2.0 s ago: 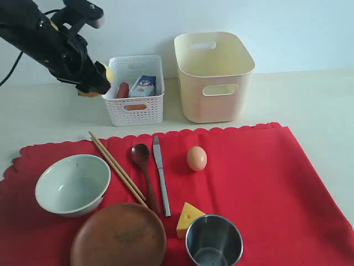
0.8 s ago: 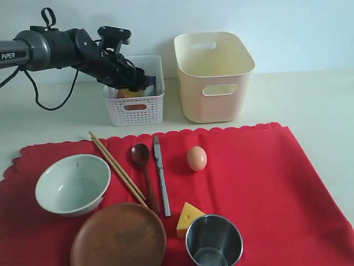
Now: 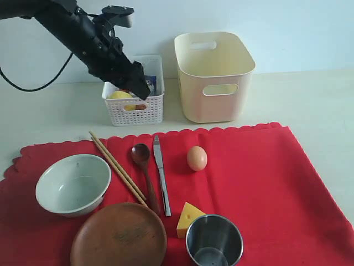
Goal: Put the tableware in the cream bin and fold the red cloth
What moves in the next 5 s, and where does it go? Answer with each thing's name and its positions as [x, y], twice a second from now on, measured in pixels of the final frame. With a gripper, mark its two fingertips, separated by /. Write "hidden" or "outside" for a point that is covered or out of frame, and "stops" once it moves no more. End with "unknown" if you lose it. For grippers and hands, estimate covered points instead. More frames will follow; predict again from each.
brown egg: [197, 158] [197, 158] [197, 158] [198, 156] [199, 153] [196, 135] [147, 107] [96, 71] [123, 70] [142, 94] [144, 101]
robot's left gripper: [127, 86]/[148, 97] [174, 133]/[198, 151] [185, 139]/[221, 149] [191, 166]/[227, 170] [194, 158]/[217, 160] [190, 136]/[214, 141] [131, 111]/[156, 119] [76, 65]/[99, 71] [126, 64]/[145, 68] [120, 67]/[154, 76] [103, 69]/[133, 77]

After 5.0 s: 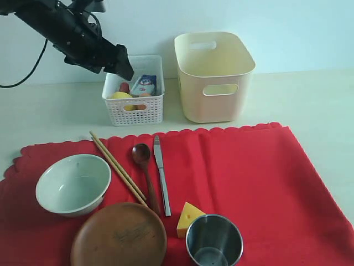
yellow cheese wedge: [190, 220] [190, 220] [190, 220] [190, 220] [190, 220] [190, 219] [190, 218] [198, 211] [199, 210] [201, 211] [212, 207]
steel cup: [214, 243] [214, 243] [214, 243] [215, 244] [217, 245] [220, 244] [218, 241] [216, 239] [216, 239] [228, 243] [225, 241]
robot's left gripper: [103, 71]/[132, 77] [103, 108]/[131, 119] [169, 148]/[198, 177] [169, 167]/[205, 202] [176, 188]/[212, 221] [177, 201]/[206, 229] [184, 207]/[205, 226] [195, 192]/[195, 192] [186, 184]/[203, 201] [190, 194]/[218, 224] [197, 201]/[216, 224]

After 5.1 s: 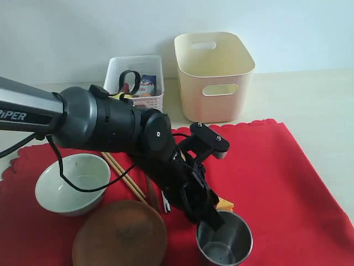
yellow cheese wedge: [214, 206] [188, 161] [161, 115] [137, 76] [125, 58] [137, 74] [138, 79] [139, 84] stops
robot's left gripper: [197, 199]/[216, 221] [200, 176]/[220, 198] [180, 127]/[202, 144] [100, 64]/[124, 72] [107, 60]/[128, 67] [124, 73]/[143, 78] [116, 71]/[142, 78] [101, 77]/[101, 77] [76, 66]/[77, 66] [14, 70]/[15, 70] outside

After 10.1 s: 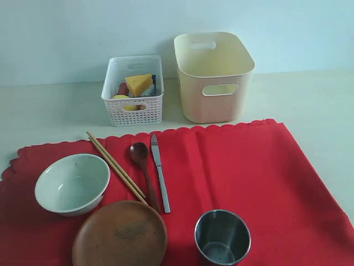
steel cup: [223, 239] [223, 239] [223, 239] [223, 239] [223, 239] [223, 239] [223, 239] [223, 239] [223, 239] [226, 236] [216, 164]
robot's right gripper: outside outside outside outside outside outside [331, 88]/[349, 86] [235, 161]/[257, 143] [226, 219]/[246, 199] [232, 229]/[234, 227] [208, 139]/[210, 138]

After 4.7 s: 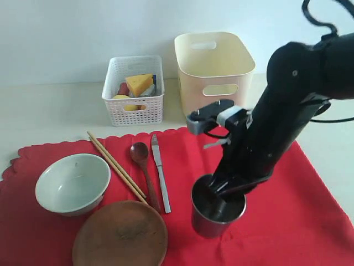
steel cup: [218, 206] [214, 128] [209, 50] [209, 65] [203, 73] [210, 77] [220, 76] hidden hidden [216, 71] hidden
dark wooden spoon: [145, 173] [145, 173] [145, 173] [145, 173] [145, 173] [145, 173] [145, 173] [145, 173] [145, 173] [145, 172] [142, 163]
robot's right gripper: [223, 201]/[224, 200] [208, 75]/[210, 74] [216, 35]/[217, 34] [214, 63]/[216, 63] [208, 64]/[233, 52] [207, 17]/[233, 12] [170, 73]/[198, 61] [134, 173]/[160, 150] [142, 185]/[157, 171] [141, 185]/[154, 173] [145, 178]/[149, 175]

